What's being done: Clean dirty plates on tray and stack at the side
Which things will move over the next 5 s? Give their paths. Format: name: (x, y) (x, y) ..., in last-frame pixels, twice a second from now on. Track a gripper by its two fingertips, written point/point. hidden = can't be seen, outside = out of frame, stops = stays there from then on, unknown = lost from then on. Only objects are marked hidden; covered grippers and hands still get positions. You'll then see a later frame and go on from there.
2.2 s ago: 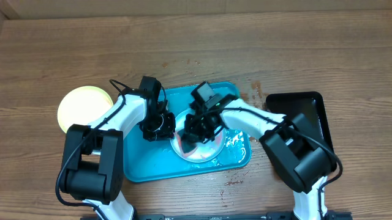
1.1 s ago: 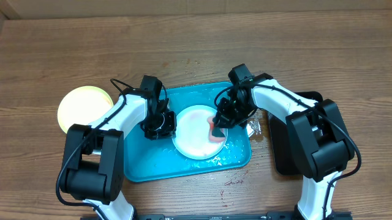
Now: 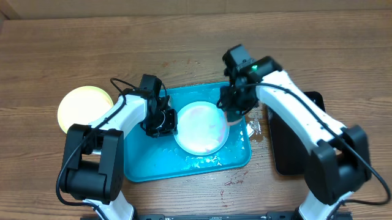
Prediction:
pale blue plate: (202, 128) (202, 128) (198, 120) (191, 108) (180, 102) (173, 95) (176, 82) (178, 86) (178, 95) (179, 103) (152, 84)
green and pink sponge: (233, 116) (281, 118) (293, 137) (294, 144) stops
robot's left gripper: (176, 133)/(176, 133) (176, 131)/(176, 131) (171, 124)/(171, 124) (164, 109)/(164, 109) (155, 93)/(155, 94) (153, 90)/(154, 90) (165, 76)/(166, 76) (168, 72)/(168, 72) (168, 71)/(168, 71) (158, 97)/(158, 97) (127, 89)/(127, 89)
robot's right gripper: (232, 107)/(232, 107) (289, 112)/(289, 112) (299, 138)/(299, 138) (282, 136)/(308, 149) stops

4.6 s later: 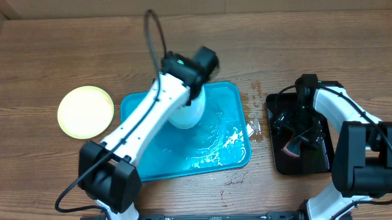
pale blue plate: (184, 101) (143, 79) (92, 106) (86, 109) (81, 112) (86, 112) stops
robot's left gripper: (160, 96)/(161, 96) (118, 93)/(118, 93) (77, 131)/(77, 131) (62, 131)/(62, 131) (67, 135)/(67, 135) (63, 140)/(71, 126) (67, 113)/(92, 93) (46, 88)/(93, 84) (33, 156)/(92, 153) (46, 186)/(102, 183) (60, 184)/(113, 186)
robot's right gripper: (280, 135)/(307, 149) (280, 135)/(306, 148) (280, 135)/(306, 148) (274, 132)/(301, 144) (273, 104)/(301, 114) (260, 95)/(291, 100) (261, 72)/(295, 71) (293, 67)/(337, 63) (329, 67)/(382, 68) (332, 68)/(386, 70) (325, 67)/(377, 67)

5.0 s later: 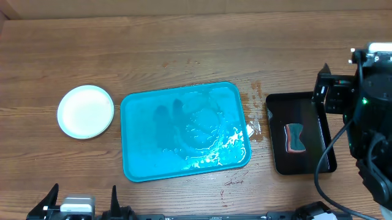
robot's left gripper: (60, 184)/(113, 186) (61, 184)/(114, 186) (61, 184)/(115, 186) (61, 184)/(115, 186) (61, 184)/(115, 186) (61, 184)/(115, 186) (62, 184)/(115, 186) (65, 187)/(117, 190) (73, 198)/(122, 201) stops
robot's right gripper: (325, 67)/(377, 67) (323, 57)/(374, 59) (322, 72)/(372, 73) (320, 78)/(370, 78) (314, 76)/(362, 76) (315, 63)/(364, 64) (349, 81)/outside (333, 93)/(369, 97) (322, 110)/(349, 113) (311, 113)/(336, 119) (293, 121)/(320, 125)

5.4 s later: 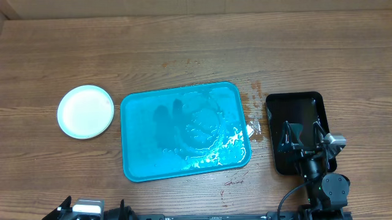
robot's left gripper: (73, 198)/(122, 201) (73, 198)/(122, 201) (73, 198)/(122, 201) (57, 174)/(112, 176) (102, 92)/(144, 113) (132, 119)/(167, 140) (125, 119)/(161, 134) (134, 124)/(165, 138) stops

